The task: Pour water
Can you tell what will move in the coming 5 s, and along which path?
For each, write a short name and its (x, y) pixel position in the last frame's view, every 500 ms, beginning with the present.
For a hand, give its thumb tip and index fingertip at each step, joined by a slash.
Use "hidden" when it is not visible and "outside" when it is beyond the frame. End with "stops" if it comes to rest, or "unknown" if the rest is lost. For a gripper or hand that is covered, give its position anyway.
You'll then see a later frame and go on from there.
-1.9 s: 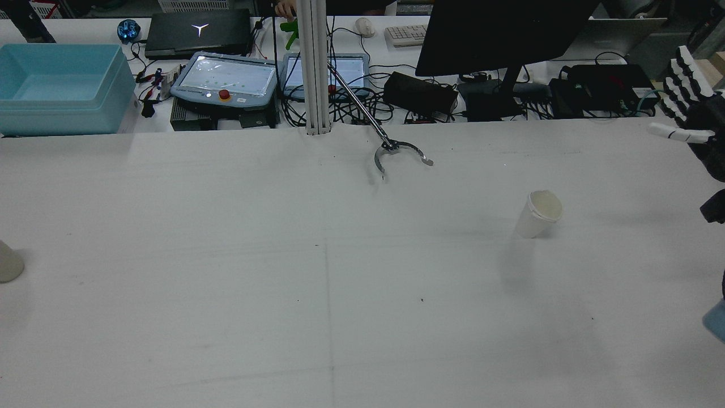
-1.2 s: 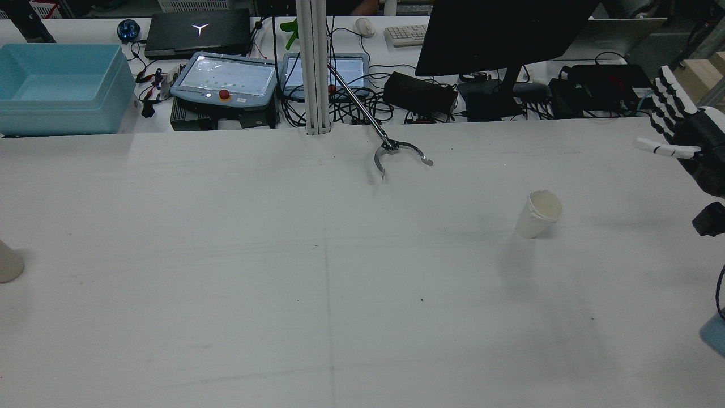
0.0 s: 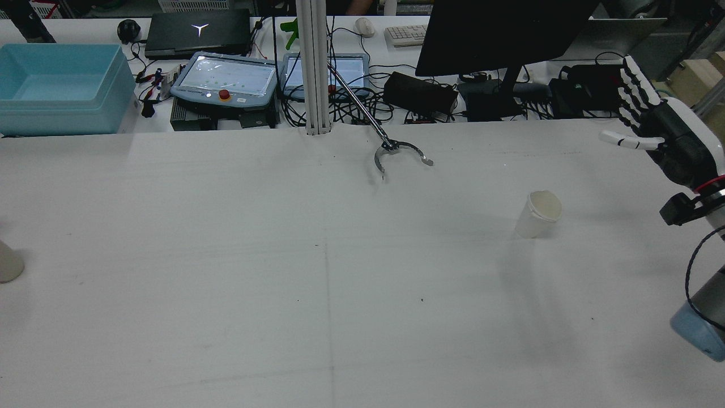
left robot hand: outside (0, 301)/(9, 207) (0, 301)/(9, 209) (0, 299)/(9, 211) (0, 293)/(11, 217) (0, 287)/(13, 223) (1, 281)/(17, 221) (2, 273)/(23, 211) (1, 273)/(22, 212) (0, 277)/(12, 217) (0, 282)/(6, 223)
right robot hand: (602, 135)/(628, 57) (600, 137)/(626, 57) (600, 138)/(625, 58) (600, 138)/(625, 58) (598, 139)/(623, 59) (596, 139)/(621, 60) (581, 154)/(602, 80) (553, 185)/(567, 121) (540, 222)/(547, 161) (534, 225)/(530, 176) (531, 221)/(520, 181)

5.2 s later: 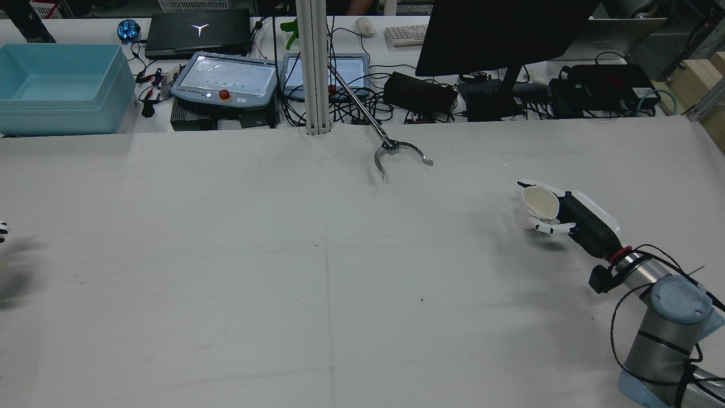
white paper cup: (536, 210) (538, 195) (536, 157) (520, 137) (502, 121) (456, 134) (376, 182) (371, 210) (386, 187) (438, 154) (490, 121)
beige paper cup: (0, 264) hidden (10, 238) (109, 234) (226, 229) (305, 237) (336, 260) (341, 260) (334, 252) hidden hidden
left robot hand: (0, 283)/(6, 224) (1, 283)/(7, 224) (16, 265)/(37, 206) (115, 261)/(140, 203) (230, 260)/(256, 204) (305, 270)/(337, 215) (330, 292)/(370, 240) (326, 285)/(372, 241) (314, 278)/(366, 236) outside outside
right robot hand: (530, 220)/(518, 181) (537, 207)/(527, 156) (531, 171)/(514, 121) (513, 153)/(493, 102) (494, 138)/(471, 86) (450, 154)/(419, 98) (376, 210)/(327, 144) (376, 236)/(324, 162) (385, 215)/(343, 139) (432, 179)/(398, 108) (478, 143)/(454, 76)

